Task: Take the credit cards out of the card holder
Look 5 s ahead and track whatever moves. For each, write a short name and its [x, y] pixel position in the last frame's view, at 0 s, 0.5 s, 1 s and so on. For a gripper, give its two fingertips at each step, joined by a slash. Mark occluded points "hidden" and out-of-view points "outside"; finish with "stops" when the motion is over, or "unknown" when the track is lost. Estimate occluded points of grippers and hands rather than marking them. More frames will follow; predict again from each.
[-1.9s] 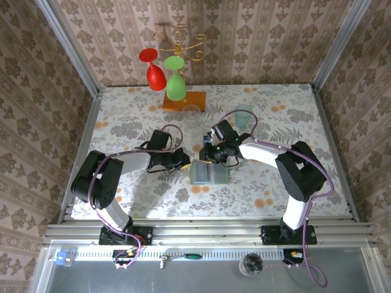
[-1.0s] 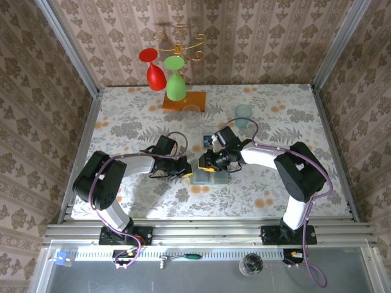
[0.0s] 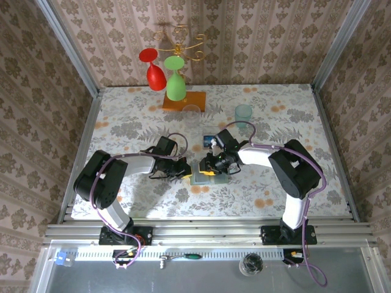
robot's left gripper: [191, 174]/[191, 174] [191, 174]/[191, 174] [191, 174]/[191, 174] [190, 169]/[192, 169] [197, 168]/[200, 166] [201, 168]/[204, 166] [203, 169]/[205, 167] [204, 168]/[206, 167] [208, 167]/[210, 165] [217, 165]/[219, 164] [221, 166]/[224, 165]
robot's right gripper: [200, 171]/[204, 172] [203, 171]/[207, 172] [205, 171]/[209, 172] [206, 171]/[210, 172] [206, 170]/[210, 172] [207, 170]/[210, 172] [207, 171]/[211, 172] [208, 168]/[212, 170] [214, 162]/[218, 164] [225, 160]/[229, 162] [231, 163]/[235, 165]

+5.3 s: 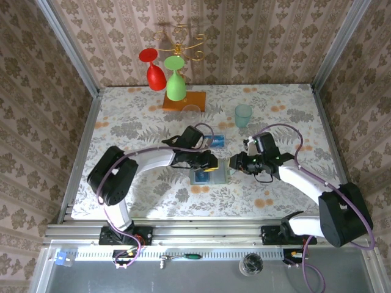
robot's left gripper: [215, 168]/[218, 167] [198, 172]/[201, 171] [196, 167]/[198, 165] [195, 155]/[197, 154] [192, 158]/[195, 157] [199, 164]/[200, 164] [198, 168]/[199, 168] [197, 170]/[197, 170] [196, 172]/[197, 172] stops
robot's right gripper: [229, 164]/[233, 166] [214, 167]/[218, 168] [211, 163]/[216, 165] [210, 161]/[214, 163] [209, 159]/[213, 161] [208, 164]/[213, 166] [207, 168]/[211, 170] [205, 170]/[209, 172] stops

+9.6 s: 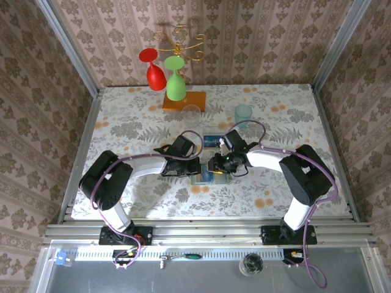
blue credit card: [206, 173] [207, 173] [207, 173] [208, 173] [208, 173] [208, 173] [207, 173] [208, 172] [211, 170] [218, 162] [223, 150]
robot's right gripper: [209, 169]/[213, 170] [209, 170]/[214, 171] [208, 169]/[212, 171] [210, 170]/[214, 172] [211, 167]/[215, 169] [211, 171]/[215, 172] [209, 171]/[212, 172] [209, 170]/[209, 170] [214, 170]/[214, 170] [220, 163]/[220, 163] [224, 149]/[224, 149]

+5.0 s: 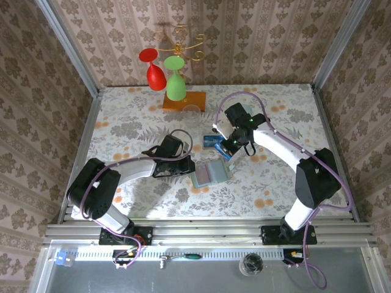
blue credit card: [223, 150] [222, 140] [216, 136] [215, 136] [214, 140] stops
robot's left gripper: [194, 169]/[195, 169] [192, 172]/[192, 172] [190, 170]/[190, 170] [188, 171]/[189, 171] [187, 169]/[188, 169] [187, 169]/[188, 168] [189, 167]/[189, 167] [191, 171]/[192, 171] [192, 174]/[192, 174] [191, 180]/[191, 180] [190, 179]/[190, 179]
robot's right gripper: [224, 149]/[224, 149] [222, 139]/[222, 139] [217, 134]/[217, 134] [216, 133]/[216, 133] [215, 138]/[215, 138] [216, 132]/[217, 128] [215, 141]/[217, 137] [218, 155]/[222, 153] [212, 165]/[216, 165] [210, 168]/[214, 168] [200, 170]/[205, 171]

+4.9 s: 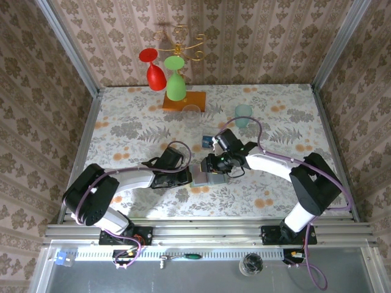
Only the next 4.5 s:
robot's left gripper: [191, 179]/[191, 179] [189, 178]/[189, 178] [189, 177]/[189, 177] [188, 178]/[189, 178] [188, 178]/[189, 178] [188, 178]/[189, 178] [187, 179]/[187, 179] [187, 178]/[187, 178] [187, 173]/[189, 172] [192, 170]/[196, 169]

